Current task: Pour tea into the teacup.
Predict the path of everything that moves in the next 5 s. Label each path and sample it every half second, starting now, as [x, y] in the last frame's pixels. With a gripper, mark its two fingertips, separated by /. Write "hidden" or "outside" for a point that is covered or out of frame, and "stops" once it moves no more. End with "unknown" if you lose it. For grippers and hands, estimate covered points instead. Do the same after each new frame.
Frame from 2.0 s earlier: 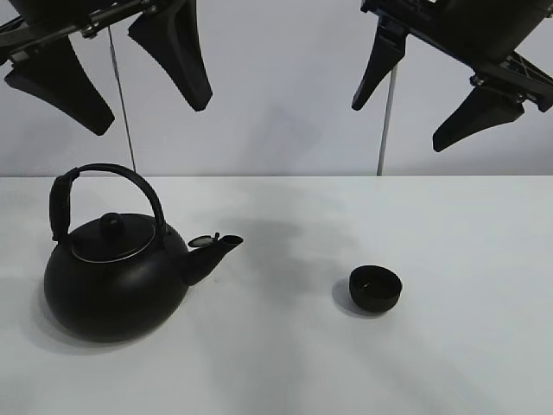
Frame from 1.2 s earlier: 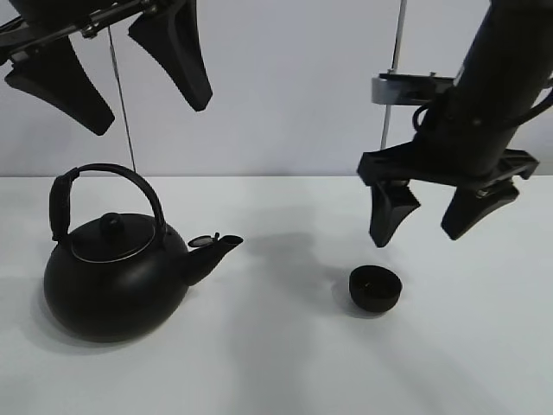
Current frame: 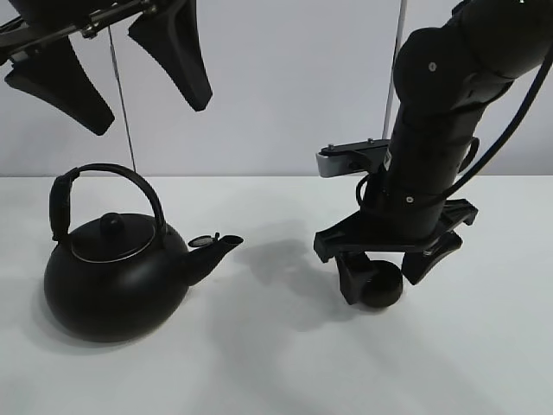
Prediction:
small black teacup: [378, 284] [379, 287] [357, 276] [307, 269] [299, 286] [297, 290] stops
right gripper: [351, 303]/[411, 284] [358, 301]/[399, 288] [335, 290]/[376, 279] [284, 283]/[323, 271] [277, 301]/[316, 287] [277, 306]/[316, 291] [295, 271]/[350, 256] [316, 232]/[389, 215] [341, 128]/[427, 147] [342, 114]/[429, 139] [341, 112]/[428, 138]

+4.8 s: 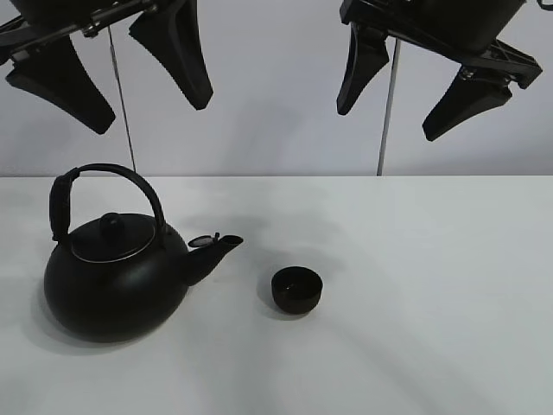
left gripper: [102, 133]/[200, 108] [102, 133]/[200, 108] [75, 129]/[118, 111] [42, 144]/[43, 131] [75, 199]/[77, 187] [88, 198]/[87, 188] [100, 193]/[96, 185] [105, 195]/[104, 186] [104, 210]/[105, 196] [99, 217]/[97, 193] [99, 222]/[94, 189]
right gripper: [341, 113]/[429, 139] [340, 111]/[427, 137] [333, 87]/[416, 115] [327, 67]/[406, 97] [327, 61]/[405, 93] stops

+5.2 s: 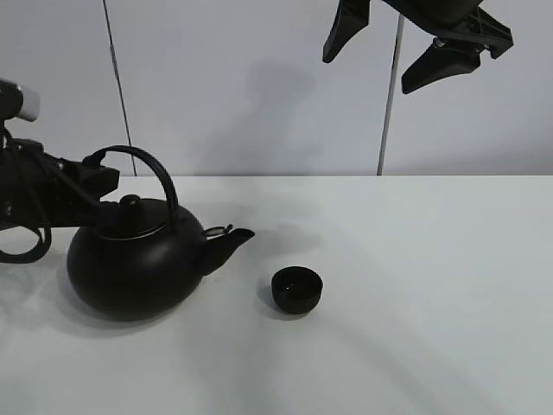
black teapot: [142, 250] [173, 224] [181, 227] [193, 229] [190, 234] [188, 234] [189, 235] [192, 232] stops
left gripper: [119, 211]/[118, 178] [155, 186]/[153, 152] [169, 188]/[168, 155] [183, 191]/[183, 156] [181, 196]/[183, 161] [180, 196]/[184, 161] [182, 198]/[187, 161] [187, 195]/[192, 157] [191, 195]/[197, 156] stops

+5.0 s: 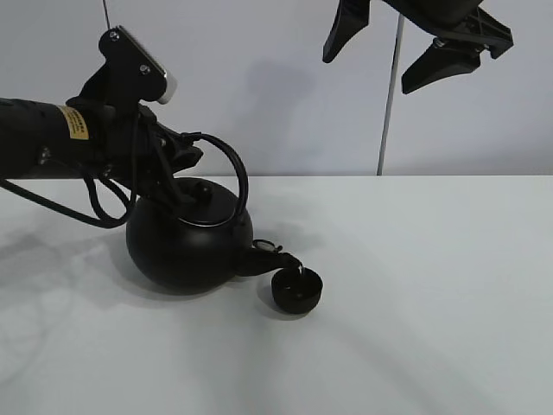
black teapot: [195, 232] [195, 231] [197, 232] [202, 219] [170, 206] [154, 229] [139, 252] [129, 266] stops
left gripper: [194, 197]/[201, 156] [194, 197]/[201, 156] [194, 196]/[201, 156] [196, 181]/[198, 146] [168, 162]/[149, 137] [145, 187]/[129, 158] [123, 212]/[110, 180] [111, 223]/[104, 195] [111, 217]/[115, 202] [95, 139]/[97, 124] [72, 83]/[96, 67]

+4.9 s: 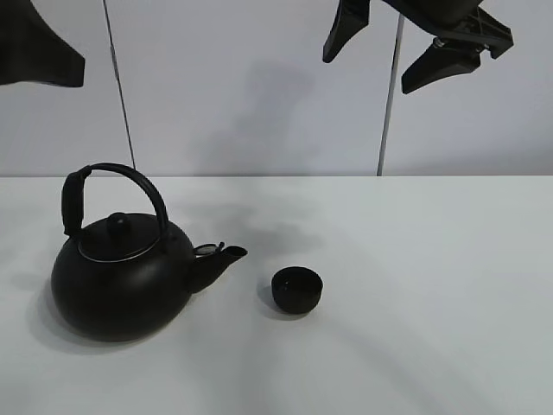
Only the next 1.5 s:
left gripper: [82, 80]/[84, 64] [42, 94]/[134, 76] [97, 145]/[188, 122] [103, 149]/[194, 125]
right gripper: [327, 61]/[405, 93] [327, 70]/[408, 100] [329, 96]/[413, 130] [329, 98]/[414, 132]

